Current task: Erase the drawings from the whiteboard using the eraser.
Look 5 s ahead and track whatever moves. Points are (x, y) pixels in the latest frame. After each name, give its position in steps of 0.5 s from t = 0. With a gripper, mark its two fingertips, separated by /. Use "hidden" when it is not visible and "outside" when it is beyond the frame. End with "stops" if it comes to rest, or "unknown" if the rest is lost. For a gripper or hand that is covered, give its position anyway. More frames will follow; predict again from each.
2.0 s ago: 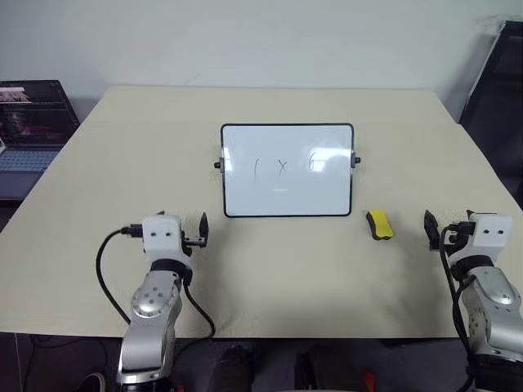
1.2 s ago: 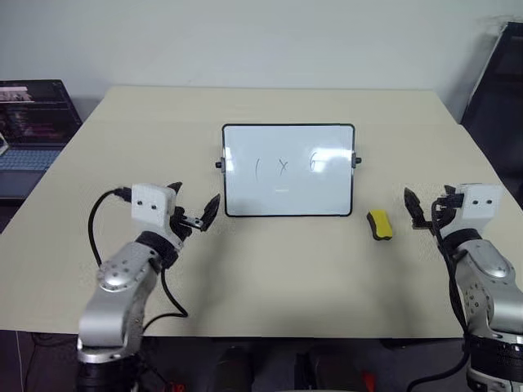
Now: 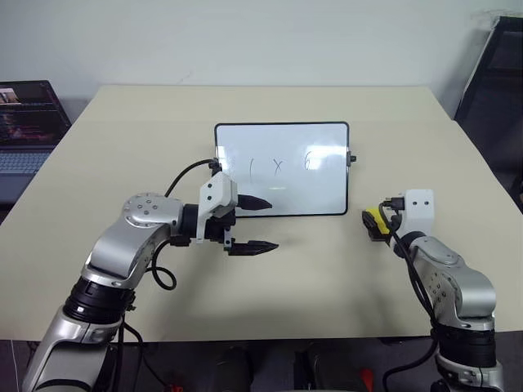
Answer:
yellow and black eraser: (379, 225) (379, 225) (378, 219) (353, 192) (328, 166) (312, 162) (310, 169) (311, 169) (311, 177) (312, 175) (312, 185)
left gripper: (273, 206)/(279, 245) (273, 209)/(279, 248) (272, 212)/(279, 251) (263, 194)/(279, 226) (253, 176)/(278, 201) (261, 174)/(285, 197) (262, 177)/(286, 201) (263, 183)/(286, 207) (265, 185)/(287, 210) stops
right gripper: (363, 212)/(397, 204) (360, 216)/(390, 207) (364, 212)/(382, 206) (339, 187)/(357, 181) (314, 163)/(333, 157) (300, 162)/(317, 155) (300, 170)/(315, 163) (301, 170)/(316, 162) (301, 179)/(316, 171) (302, 177)/(317, 168) (302, 187)/(317, 178)

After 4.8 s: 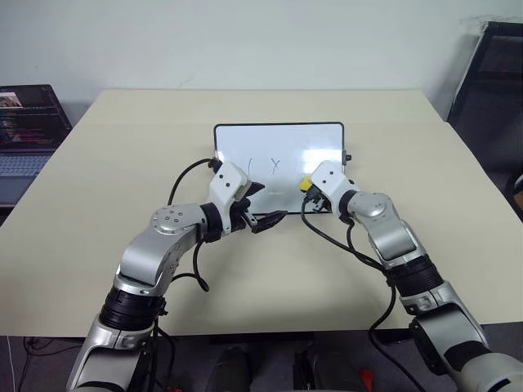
yellow and black eraser: (311, 186) (314, 183) (318, 179) (324, 185) (304, 182) (285, 156) (284, 176) (288, 172) (290, 160) (285, 175) (289, 189)
left gripper: (266, 186)/(288, 212) (264, 188)/(287, 213) (255, 183)/(280, 205) (239, 175)/(267, 194) (221, 176)/(253, 191) (228, 173)/(257, 189) (231, 180)/(259, 197) (235, 183)/(263, 201) (237, 186)/(264, 204) (237, 187)/(265, 204) (233, 187)/(262, 203)
right gripper: (302, 189)/(316, 180) (304, 185)/(319, 176) (305, 180)/(322, 172) (309, 182)/(327, 175) (288, 181)/(306, 171) (275, 159)/(288, 147) (276, 181)/(285, 167) (281, 178)/(289, 163) (282, 166)/(289, 151) (278, 181)/(283, 166) (278, 193)/(286, 179)

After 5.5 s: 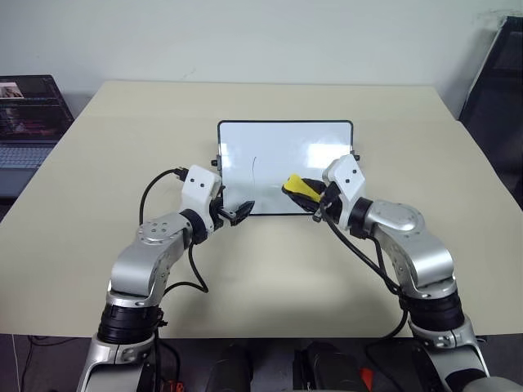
yellow and black eraser: (302, 189) (285, 179) (263, 161) (258, 179) (260, 172) (262, 163) (319, 177) (370, 206) (381, 214) (386, 222) (387, 224)
left gripper: (225, 187)/(255, 201) (206, 186)/(238, 197) (207, 186)/(238, 198) (212, 186)/(244, 199) (217, 186)/(249, 200) (223, 188)/(253, 203) (258, 192)/(282, 216) (311, 203)/(322, 239) (322, 211)/(328, 249) (306, 211)/(317, 246) (230, 211)/(258, 228)
right gripper: (282, 189)/(299, 178) (269, 181)/(284, 168) (253, 165)/(264, 152) (252, 184)/(258, 170) (254, 179)/(259, 164) (253, 169)/(262, 155) (305, 177)/(320, 168) (357, 202)/(374, 198) (367, 206)/(386, 202) (361, 194)/(394, 189) (362, 206)/(399, 201)

